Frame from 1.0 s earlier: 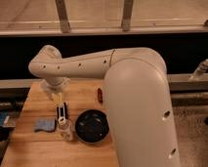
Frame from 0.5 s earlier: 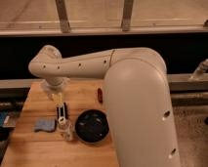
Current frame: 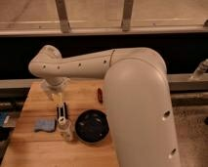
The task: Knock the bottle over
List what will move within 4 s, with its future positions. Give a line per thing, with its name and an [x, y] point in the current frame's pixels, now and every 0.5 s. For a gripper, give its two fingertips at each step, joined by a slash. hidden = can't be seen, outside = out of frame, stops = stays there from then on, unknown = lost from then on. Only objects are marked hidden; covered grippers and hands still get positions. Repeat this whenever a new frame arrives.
clear plastic bottle: [66, 130] [66, 130] [66, 130] [66, 130] [66, 130] [66, 130] [66, 130] [61, 131] [55, 132]
robot's right gripper: [60, 107]/[66, 86] [60, 106]/[66, 86] [62, 101]/[65, 92] [68, 100]/[68, 98] [81, 107]/[81, 106] [81, 121]/[81, 120] [70, 132]/[71, 131] [60, 131]/[60, 129] [56, 117]/[57, 116]

